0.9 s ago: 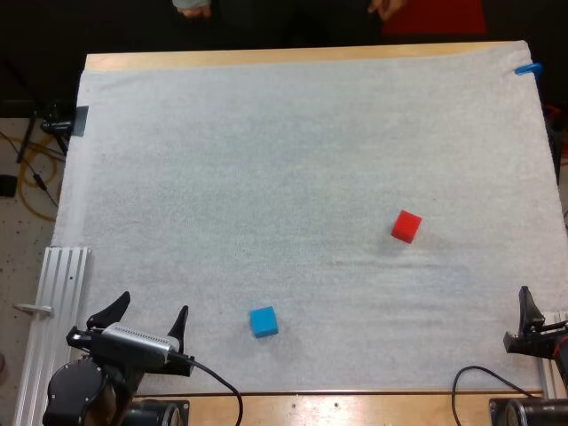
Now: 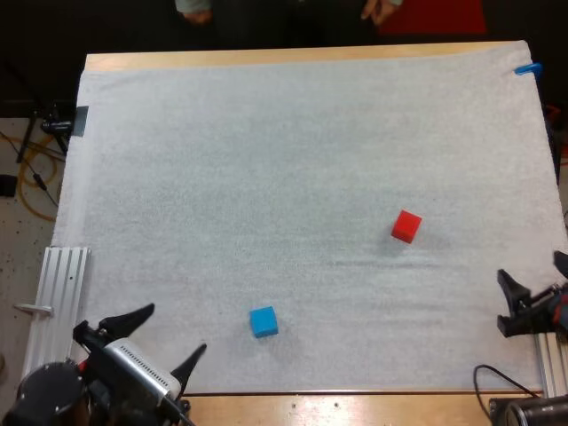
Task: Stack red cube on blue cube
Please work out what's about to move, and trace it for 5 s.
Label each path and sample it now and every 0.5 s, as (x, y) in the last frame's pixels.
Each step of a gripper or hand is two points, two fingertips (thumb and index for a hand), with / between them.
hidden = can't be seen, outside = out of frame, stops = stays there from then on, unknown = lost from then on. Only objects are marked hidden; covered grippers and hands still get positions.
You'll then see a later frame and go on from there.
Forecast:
red cube: (406, 226) (406, 226) (406, 226) (406, 226) (401, 219) (360, 247) (308, 282) (270, 305) (263, 315) stops
hand on the right: (363, 18)/(376, 24) (380, 19)/(391, 22) (379, 13)/(391, 13) (377, 18)/(386, 14) (374, 19)/(382, 16) stops
robot's left gripper: (154, 314)/(200, 345) (172, 331)/(212, 369) (172, 331)/(212, 369) (172, 331)/(212, 369) (172, 331)/(212, 369) (172, 332)/(212, 369) (169, 344)/(209, 378) stops
robot's right gripper: (502, 279)/(552, 251) (444, 231)/(472, 191) (419, 231)/(436, 195) (409, 239)/(423, 206) (407, 230)/(416, 211) (372, 246)/(377, 221) (302, 310)/(301, 283) (275, 318)/(272, 292) (271, 321)/(268, 296) (270, 327)/(266, 299) (273, 331)/(269, 300)

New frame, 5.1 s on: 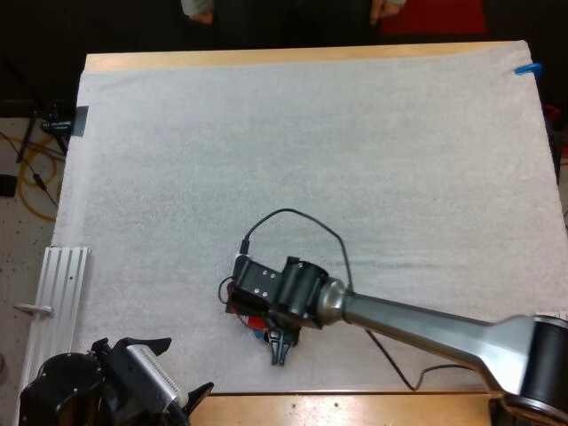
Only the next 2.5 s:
robot's left gripper: (169, 347)/(208, 381) (167, 319)/(210, 351) (160, 221)/(212, 238) (123, 204)/(176, 210) (112, 250)/(171, 266) (127, 299)/(181, 315)
robot's right gripper: (277, 328)/(273, 294) (285, 282)/(295, 229) (418, 130)/(463, 101) (549, 138)/outside (535, 264)/outside (521, 305)/outside

